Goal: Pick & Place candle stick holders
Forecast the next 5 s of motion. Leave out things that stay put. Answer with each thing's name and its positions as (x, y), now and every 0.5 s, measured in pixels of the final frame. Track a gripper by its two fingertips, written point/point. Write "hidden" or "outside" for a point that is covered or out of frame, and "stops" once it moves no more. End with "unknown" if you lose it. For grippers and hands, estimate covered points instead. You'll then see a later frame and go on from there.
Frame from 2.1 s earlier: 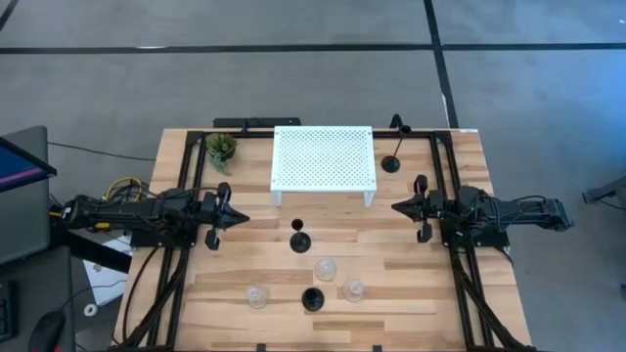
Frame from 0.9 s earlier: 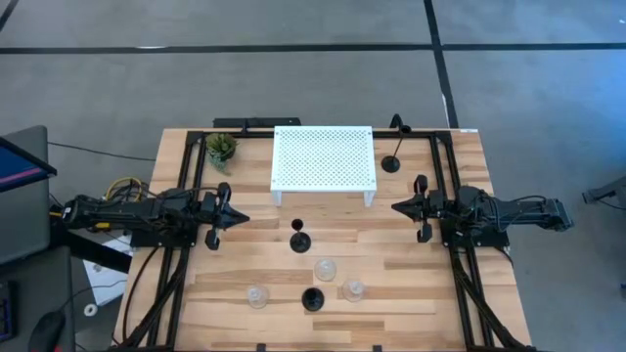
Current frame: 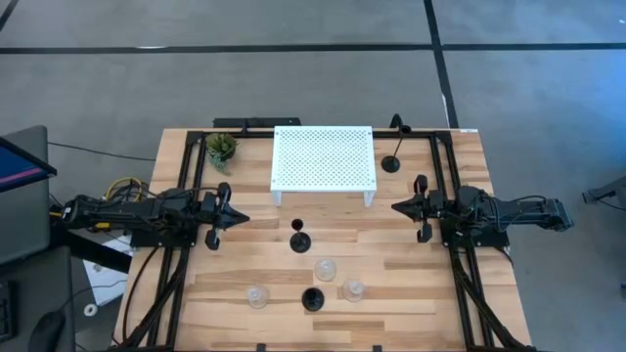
robot's left gripper: (250, 219)/(250, 219) (250, 219)/(250, 219) (250, 219)/(250, 220) (250, 219)/(250, 219) (250, 219)/(250, 219) (250, 219)/(250, 219) (253, 213)/(253, 213) (263, 221)/(263, 221) stops
robot's right gripper: (391, 206)/(391, 206) (391, 206)/(391, 206) (391, 206)/(391, 206) (391, 206)/(391, 206) (391, 206)/(391, 206) (393, 195)/(393, 195) (396, 190)/(396, 190) (399, 187)/(399, 187) (398, 182)/(398, 182) stops

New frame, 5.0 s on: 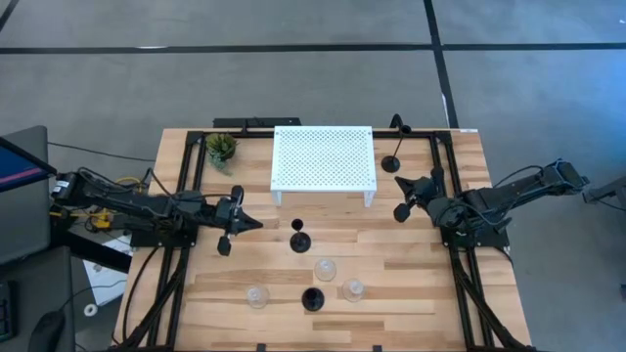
tall black candlestick holder: (396, 149) (396, 149) (396, 149) (396, 149) (396, 149) (397, 148) (400, 148) (400, 150) (403, 149) (397, 153) (378, 155)
robot's left gripper: (263, 226)/(263, 226) (263, 226)/(263, 226) (263, 226)/(263, 226) (263, 226)/(263, 226) (263, 226)/(263, 226) (263, 226)/(263, 226) (263, 226)/(263, 226) (263, 226)/(263, 226) (264, 219)/(264, 219) (269, 196)/(269, 196) (293, 171)/(293, 171)
robot's right gripper: (395, 178)/(395, 178) (400, 169)/(401, 168) (393, 173)/(403, 165) (390, 167)/(399, 162) (392, 161)/(400, 156) (390, 150)/(399, 145) (394, 151)/(395, 150) (394, 155)/(395, 154) (399, 155)/(399, 155) (395, 156)/(395, 156) (369, 160)/(369, 160)

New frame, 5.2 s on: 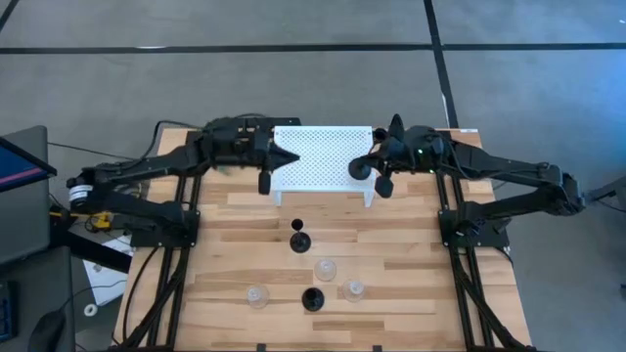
tall black candlestick holder: (368, 154) (339, 154) (332, 153) (331, 152) (331, 152) (331, 152) (326, 146) (312, 134) (280, 122) (286, 122) (290, 122)
robot's left gripper: (298, 158)/(298, 158) (316, 153)/(316, 153) (319, 142)/(318, 148) (331, 145)/(330, 157) (338, 145)/(337, 155) (337, 148)/(337, 150) (335, 145)/(335, 145) (314, 125)/(314, 126) (282, 114)/(282, 115) (289, 115)/(289, 116) (294, 113)/(294, 113)
robot's right gripper: (359, 159)/(359, 159) (334, 160)/(334, 160) (326, 159)/(326, 159) (325, 158)/(325, 158) (325, 158)/(325, 158) (324, 158)/(324, 158) (328, 159)/(329, 154) (357, 151)/(357, 151) (375, 153)/(375, 153) (388, 160)/(388, 160) (388, 160)/(388, 160)

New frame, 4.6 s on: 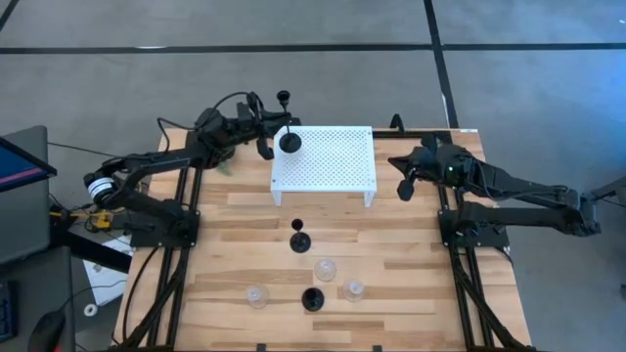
robot's left gripper: (291, 116)/(291, 116) (294, 113)/(295, 113) (296, 114)/(296, 114) (297, 113)/(298, 114) (297, 112)/(299, 116) (293, 108)/(297, 116) (272, 117)/(276, 127) (252, 149)/(252, 154) (254, 171)/(254, 171) (255, 176)/(255, 176) (253, 186)/(253, 186)
robot's right gripper: (388, 160)/(388, 160) (388, 160)/(388, 160) (388, 160)/(388, 160) (388, 160)/(388, 160) (388, 160)/(388, 160) (388, 161)/(388, 161) (388, 161)/(388, 161) (387, 163)/(387, 163) (382, 176)/(382, 176) stops

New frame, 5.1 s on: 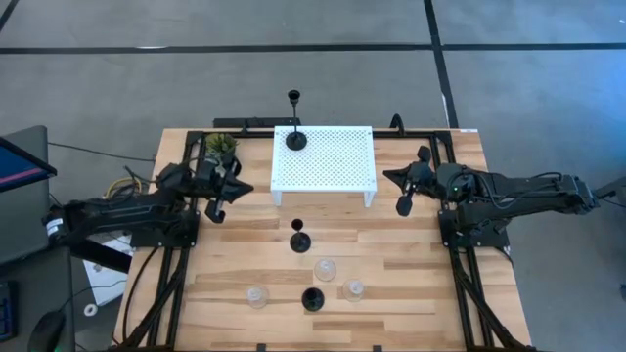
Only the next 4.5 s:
robot's left gripper: (255, 189)/(255, 189) (264, 202)/(264, 202) (274, 224)/(274, 224) (277, 232)/(277, 232) (281, 239)/(281, 239) (289, 241)/(288, 245) (293, 233)/(292, 243) (298, 234)/(298, 245) (302, 233)/(301, 243) (302, 235)/(302, 240)

